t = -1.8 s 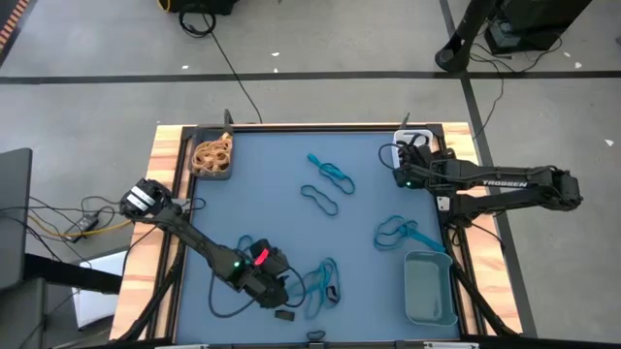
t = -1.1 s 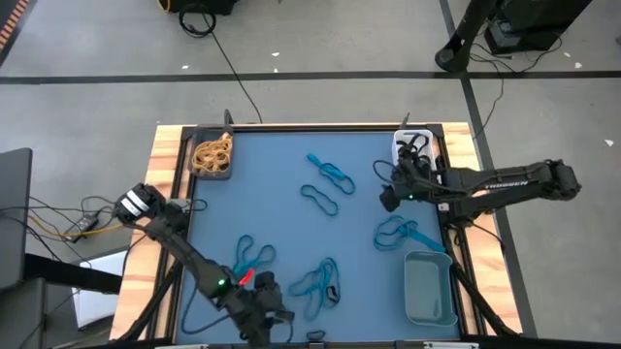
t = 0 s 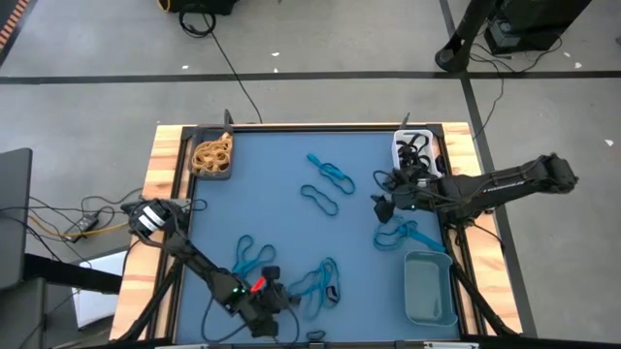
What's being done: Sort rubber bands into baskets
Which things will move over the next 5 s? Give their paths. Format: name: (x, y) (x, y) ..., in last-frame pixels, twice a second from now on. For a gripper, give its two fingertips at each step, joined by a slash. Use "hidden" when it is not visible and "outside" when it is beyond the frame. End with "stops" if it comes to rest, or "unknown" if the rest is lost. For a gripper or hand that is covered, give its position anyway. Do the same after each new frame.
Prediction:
black rubber band: (295, 302) (306, 276) (318, 251) (327, 236) (332, 233) (338, 224) (349, 191) (385, 149) hidden hidden hidden
robot's left gripper: (290, 301)/(290, 302) (303, 271)/(304, 272) (314, 248)/(315, 249) (328, 238)/(328, 239) (334, 232)/(334, 232) (336, 230)/(337, 232) (332, 226)/(335, 237) (330, 238)/(333, 250) (329, 243)/(332, 255) stops
robot's right gripper: (371, 197)/(382, 186) (350, 237)/(350, 222) (344, 252)/(339, 234) (342, 242)/(338, 227) (340, 236)/(336, 223) (338, 229)/(337, 227) (351, 190)/(352, 189) (390, 152)/(391, 151) (410, 142)/(411, 142) (409, 150)/(415, 147) (399, 156)/(416, 148)

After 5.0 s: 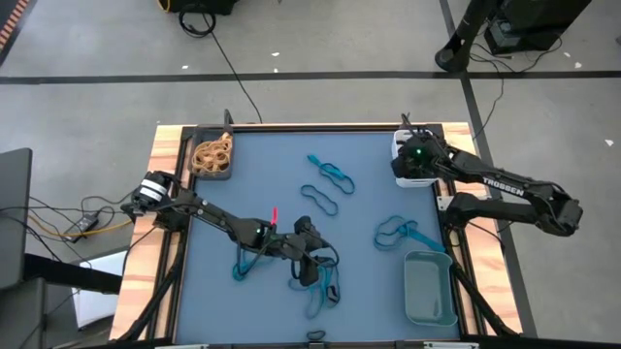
black rubber band: (333, 294) (333, 294) (333, 294) (333, 294) (341, 283) (355, 264) (366, 249) (368, 243) (369, 243) hidden hidden
robot's left gripper: (330, 247)/(331, 259) (328, 264)/(328, 277) (333, 277)/(331, 289) (337, 283)/(335, 295) (335, 283)/(335, 284) (349, 259)/(349, 260) (362, 247)/(363, 248) (362, 244)/(362, 245) (357, 238)/(359, 247) (342, 241)/(345, 256) (338, 249)/(341, 265)
robot's right gripper: (399, 156)/(416, 148) (374, 186)/(383, 174) (370, 197)/(377, 185) (369, 199)/(376, 187) (369, 202)/(375, 191) (371, 243)/(368, 228) (371, 255)/(366, 239) (366, 252)/(363, 243) (363, 241)/(363, 240) (369, 202)/(369, 201) (399, 165)/(400, 164)

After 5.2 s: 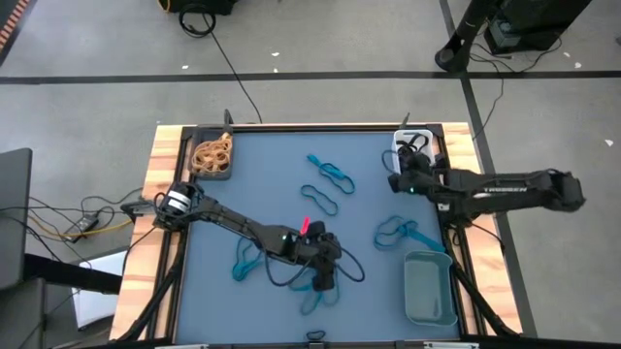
black rubber band: (315, 335) (315, 335) (315, 335) (315, 335) (315, 335) hidden hidden (351, 281) (368, 263) (363, 256) (360, 258)
robot's left gripper: (335, 249)/(338, 265) (337, 265)/(337, 282) (327, 286)/(325, 303) (325, 311)/(320, 328) (323, 327)/(319, 337) (319, 327)/(317, 335) (328, 310)/(328, 311) (351, 279)/(351, 280) (357, 256)/(358, 257) (358, 251)/(358, 252) (357, 248)/(359, 255)
robot's right gripper: (407, 161)/(408, 160) (405, 161)/(415, 157) (384, 165)/(401, 155) (372, 185)/(384, 172) (371, 190)/(383, 176) (370, 190)/(382, 176) (367, 199)/(377, 185) (366, 254)/(362, 234) (361, 260)/(358, 243) (361, 262)/(358, 248) (360, 256)/(359, 254)

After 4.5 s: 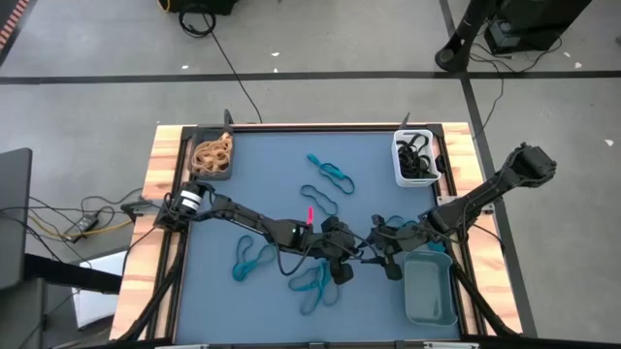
black rubber band: (363, 256) (360, 258) (358, 260) (351, 259) (346, 258) hidden hidden hidden hidden hidden hidden
robot's left gripper: (358, 251)/(358, 252) (357, 248)/(359, 255) (347, 246)/(350, 255) (336, 238)/(340, 248) (323, 235)/(327, 244) (312, 221)/(314, 231) (310, 204)/(311, 213) (299, 199)/(301, 208) (298, 198)/(300, 207) (298, 212)/(301, 220) (297, 218)/(300, 227)
robot's right gripper: (361, 262)/(358, 248) (360, 256)/(359, 254) (363, 258)/(362, 254) (361, 270)/(356, 248) (359, 259)/(359, 258) (374, 210)/(374, 209) (405, 170)/(406, 169) (412, 166)/(415, 165) (406, 170)/(419, 162) (396, 174)/(407, 165) (366, 183)/(373, 174)

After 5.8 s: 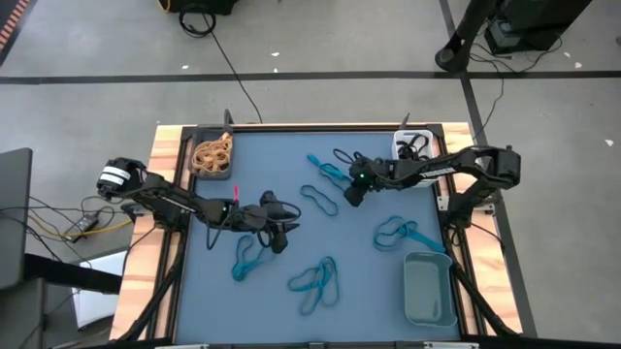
teal rubber band: (337, 178) (345, 186) (382, 217) (419, 234) hidden hidden (449, 302) (449, 302) (449, 304) hidden hidden
robot's right gripper: (352, 185)/(357, 180) (356, 190)/(356, 189) (388, 210)/(389, 210) (431, 238)/(431, 238) (455, 268)/(455, 267) (464, 292)/(464, 291) (455, 285)/(458, 278) (425, 261)/(433, 250) (438, 286)/(443, 273) (439, 296)/(444, 277) (446, 293)/(446, 290)

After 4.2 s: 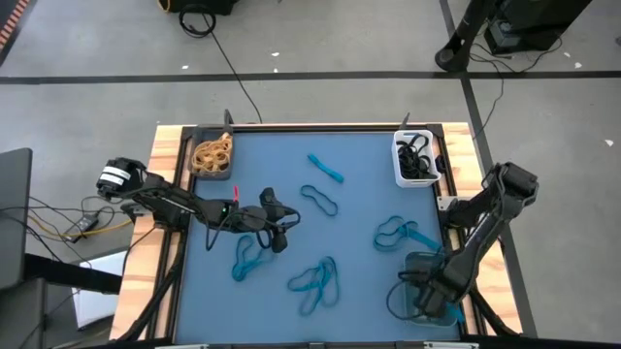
teal rubber band: (449, 304) hidden hidden hidden (425, 285) stops
teal rubber band: (391, 232) (391, 232) (391, 232) (391, 232) (391, 232) (391, 232) (391, 232) (391, 232) (382, 243) (397, 257) (419, 271)
robot's right gripper: (437, 292)/(441, 278) (444, 297)/(448, 279) (444, 292)/(444, 291) (431, 268)/(432, 267) (433, 287)/(437, 280) (399, 243)/(409, 228) (402, 218)/(412, 209) (403, 221)/(407, 216) (391, 229)/(391, 228) (420, 236)/(420, 235) (445, 261)/(446, 260)

